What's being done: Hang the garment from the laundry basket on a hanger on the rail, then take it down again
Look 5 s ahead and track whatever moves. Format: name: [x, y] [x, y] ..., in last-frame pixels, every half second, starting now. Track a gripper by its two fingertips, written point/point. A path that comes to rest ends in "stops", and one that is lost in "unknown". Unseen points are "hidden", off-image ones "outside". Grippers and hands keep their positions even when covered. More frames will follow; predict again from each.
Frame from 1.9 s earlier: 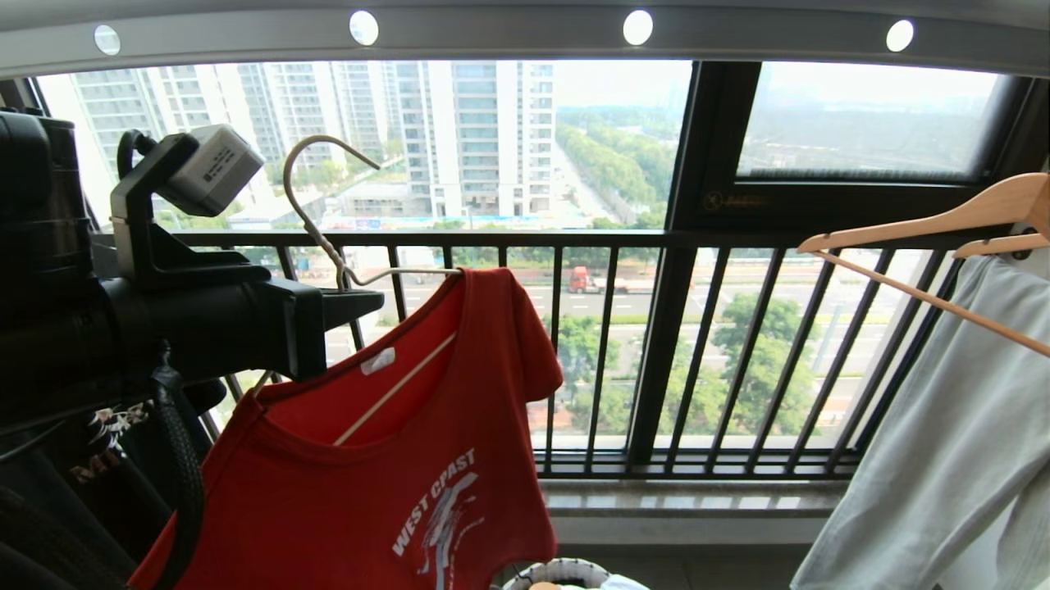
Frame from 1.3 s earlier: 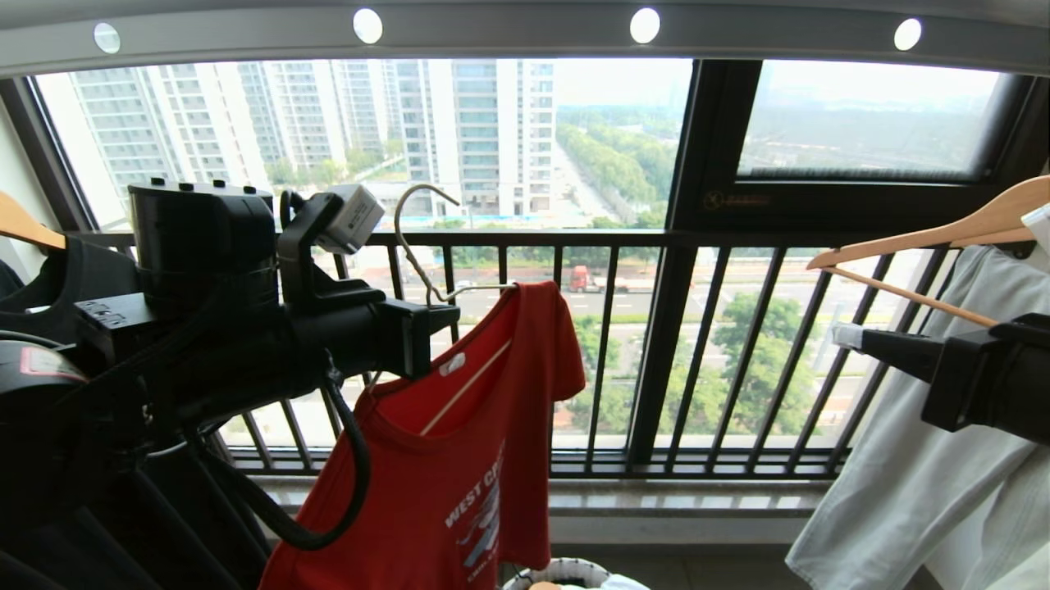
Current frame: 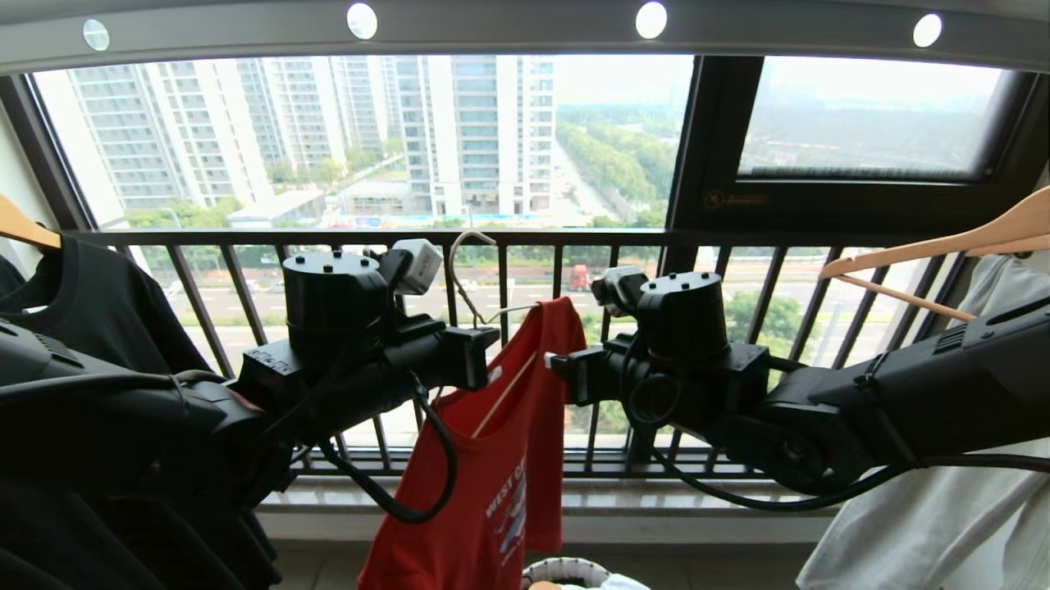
red T-shirt: [479, 459] [493, 454] [502, 454] [500, 446] [492, 446] [505, 446] [523, 443] [535, 434] [535, 438] [524, 450] [510, 467]
beige wire hanger: [484, 359] [489, 349] [499, 346] [495, 337] [495, 336] [500, 333] [512, 338] [514, 336] [512, 336] [506, 330] [497, 320]
robot's left gripper: [494, 327]/[499, 328] [501, 319]/[506, 320] [508, 315]/[512, 315] [501, 308]/[506, 309] [501, 306]/[506, 306] [501, 305]/[506, 306] [508, 321]/[513, 321] [506, 317]/[511, 318] [511, 324]/[516, 325] [503, 313]/[508, 314] [497, 284]/[502, 284]
robot's right gripper: [551, 357]/[595, 347] [536, 332]/[601, 324] [538, 314]/[610, 308] [565, 296]/[638, 292] [572, 295]/[641, 293] [596, 288]/[618, 288] [624, 273]/[625, 273] [646, 259]/[647, 259] [657, 258]/[658, 258] [629, 290]/[630, 290] [597, 316]/[599, 316]

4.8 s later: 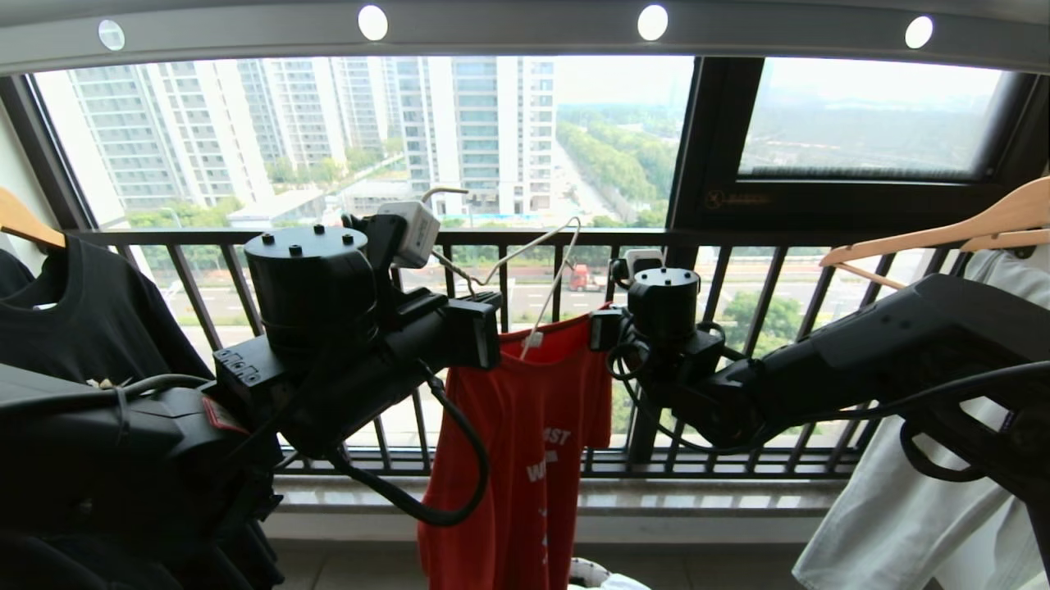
red T-shirt: [514, 459] [505, 478] [499, 490] [511, 544] hidden hidden hidden hidden hidden hidden hidden
beige wire hanger: [497, 320] [496, 320] [493, 313] [485, 307] [477, 305] [472, 313] [468, 335] [460, 359] [448, 359] [432, 329] [416, 287]
robot's left gripper: [496, 294]/[501, 294] [498, 290]/[503, 290] [491, 272]/[497, 272] [479, 261]/[484, 261] [474, 259]/[479, 259] [470, 258]/[475, 258] [468, 282]/[473, 282] [468, 311]/[473, 311] [456, 291]/[461, 291] [456, 270]/[462, 270] [411, 230]/[417, 230]
robot's right gripper: [615, 304]/[617, 304] [574, 338]/[575, 337] [553, 368]/[554, 368] [527, 412]/[528, 411] [533, 403]/[534, 402] [556, 399]/[557, 399] [559, 395]/[561, 394] [560, 386]/[561, 385] [566, 380]/[567, 379] [577, 368]/[578, 368] [580, 361]/[581, 360]

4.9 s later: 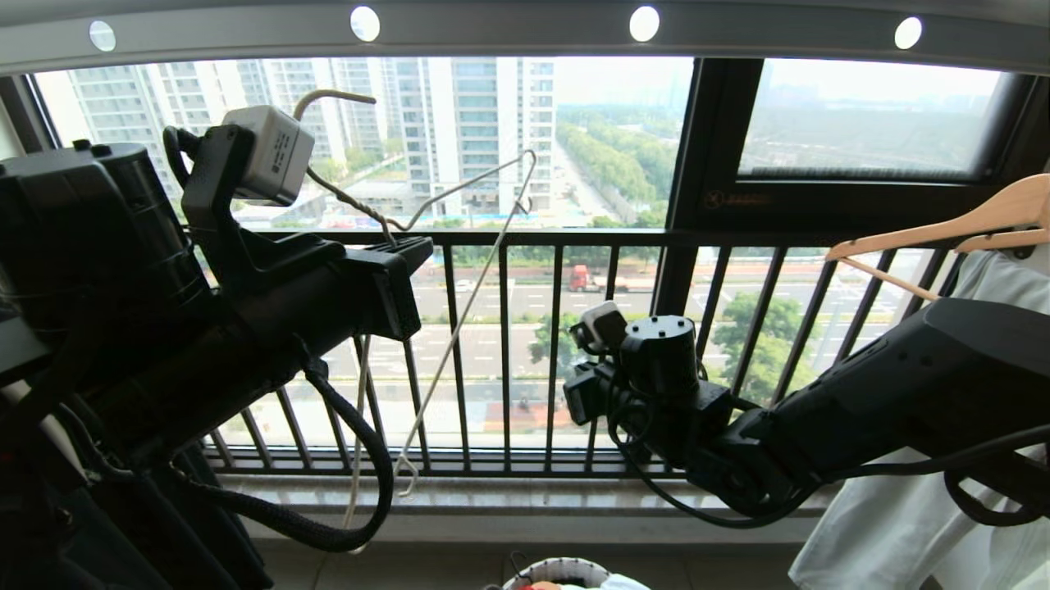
beige wire hanger: [417, 295] [414, 264] [412, 234] [410, 206] [413, 216] [405, 225] [385, 234] [364, 243] [367, 249] [357, 252] [345, 254]
robot's left gripper: [424, 239]/[430, 240] [403, 186]/[410, 187] [401, 142]/[408, 143] [407, 153]/[414, 154] [415, 173]/[421, 174] [415, 175]/[421, 176] [382, 178]/[436, 188] [316, 197]/[404, 207] [174, 187]/[295, 192] [96, 268]/[149, 269] [101, 417]/[105, 418]
robot's right gripper: [579, 362]/[580, 362] [581, 357]/[583, 356] [581, 356]/[582, 356] [581, 356]/[582, 355] [581, 357]/[582, 357] [581, 359]/[582, 358] [581, 359]/[582, 358] [581, 361]/[582, 360] [582, 360]/[583, 359] [594, 366]/[595, 365] [673, 403]/[674, 403]

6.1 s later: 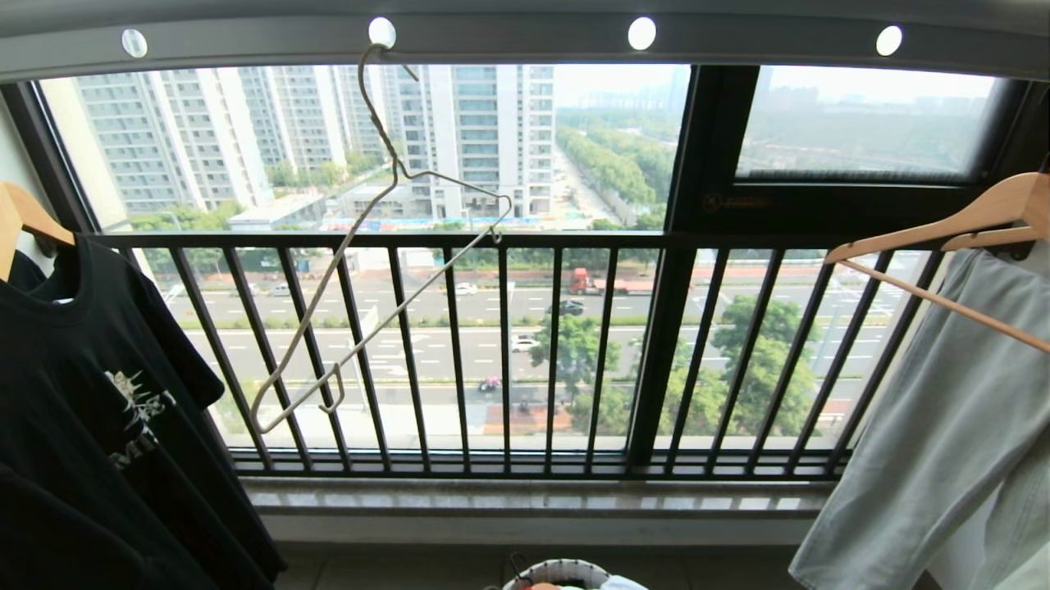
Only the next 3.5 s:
beige wire hanger: [376, 257] [371, 265] [371, 271] [364, 270] [383, 263] [412, 253] [430, 254] [448, 254]

